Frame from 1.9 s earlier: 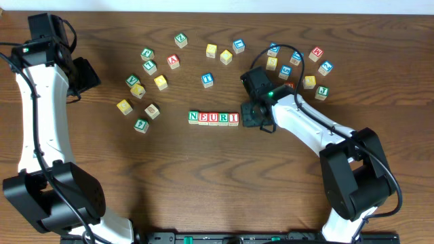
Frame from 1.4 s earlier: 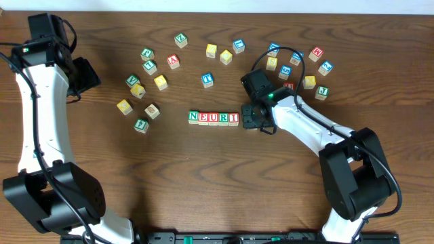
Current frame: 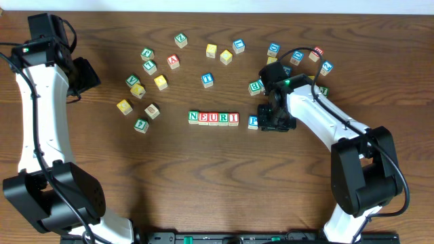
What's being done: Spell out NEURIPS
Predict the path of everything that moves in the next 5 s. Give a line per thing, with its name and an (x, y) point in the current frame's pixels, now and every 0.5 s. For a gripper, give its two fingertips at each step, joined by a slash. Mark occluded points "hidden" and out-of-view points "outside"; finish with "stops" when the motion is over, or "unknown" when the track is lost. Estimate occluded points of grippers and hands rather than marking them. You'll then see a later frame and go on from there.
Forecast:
blue P block: (253, 122) (253, 122) (253, 122) (252, 122) (250, 122) (247, 121) (245, 121) (243, 121) (243, 121) hidden hidden
robot's right gripper: (265, 127)/(273, 128) (264, 127)/(272, 127) (262, 126)/(270, 127) (260, 125)/(269, 126) (257, 124)/(266, 125) (254, 122)/(262, 123) (251, 121)/(259, 122) (254, 124)/(260, 125) (256, 131)/(262, 132) (248, 134)/(253, 134) (247, 129)/(250, 129)

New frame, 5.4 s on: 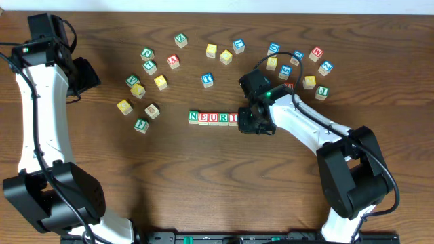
robot's right gripper: (246, 128)/(249, 128) (245, 127)/(248, 127) (254, 130)/(256, 130) (254, 117)/(256, 117) (253, 116)/(255, 116) (252, 115)/(255, 115) (251, 113)/(253, 114) (250, 112)/(252, 112) (255, 110)/(258, 110) (265, 82)/(277, 83) (261, 59)/(274, 59)

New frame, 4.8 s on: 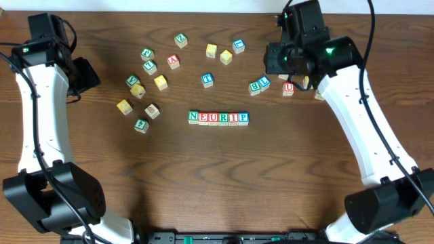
yellow S block: hidden (272, 64) (272, 64) (272, 64) (272, 64) (272, 64) (272, 64) (271, 64) (271, 63) (274, 61) (281, 70)
robot's right gripper: (265, 58)/(278, 59) (250, 54)/(264, 53) (247, 54)/(260, 53) (269, 38)/(282, 39) (266, 50)/(278, 52) (268, 52)/(281, 55) (267, 56)/(279, 58) (267, 60)/(277, 62) (269, 61)/(275, 62) (273, 51)/(279, 52) (279, 69)/(285, 70)

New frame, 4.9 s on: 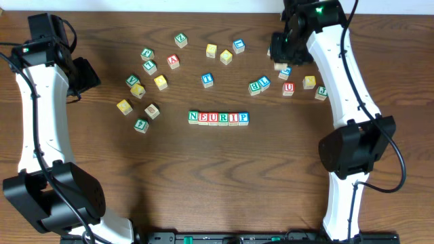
yellow S block: (281, 63) (278, 95) (265, 112) (264, 115) (264, 116) (263, 116) (262, 117) (262, 120) stops
robot's right gripper: (278, 61)/(284, 62) (274, 96)/(280, 96) (261, 112)/(267, 112) (260, 113)/(266, 113) (260, 114)/(266, 113) (259, 113)/(265, 113) (259, 115)/(265, 115) (258, 117)/(264, 116) (257, 117)/(266, 117) (258, 117)/(265, 117) (269, 103)/(277, 103)

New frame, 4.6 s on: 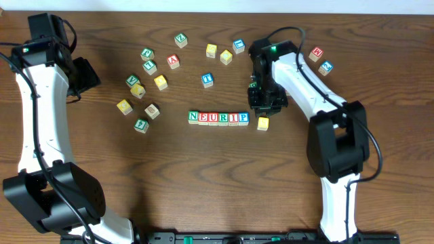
yellow S block: (263, 123) (263, 123) (263, 123) (262, 123) (258, 122) (254, 119) stops
robot's right gripper: (258, 115)/(265, 115) (271, 102)/(279, 102) (269, 98)/(278, 98) (274, 125)/(281, 126) (264, 130)/(272, 131) (263, 130)/(270, 130) (266, 119)/(274, 119) (261, 116)/(269, 116) (257, 116)/(265, 116) (263, 98)/(277, 99) (266, 85)/(301, 84)

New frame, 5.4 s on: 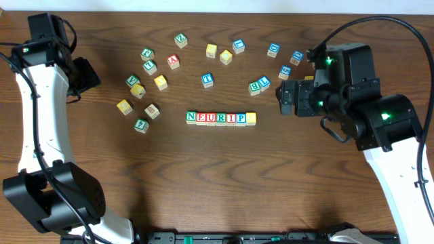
robot's left gripper: (65, 94)/(89, 82) (65, 94)/(90, 82) (65, 94)/(89, 82) (65, 94)/(89, 82) (65, 94)/(90, 82) (65, 94)/(89, 82) (65, 94)/(89, 82) (65, 93)/(89, 81) (61, 86)/(89, 73) (68, 107)/(95, 95) (87, 134)/(114, 127)
robot's right gripper: (278, 92)/(316, 91) (290, 91)/(331, 90) (326, 70)/(370, 70) (328, 124)/(369, 124) (318, 135)/(355, 135) (315, 137)/(351, 137) stops

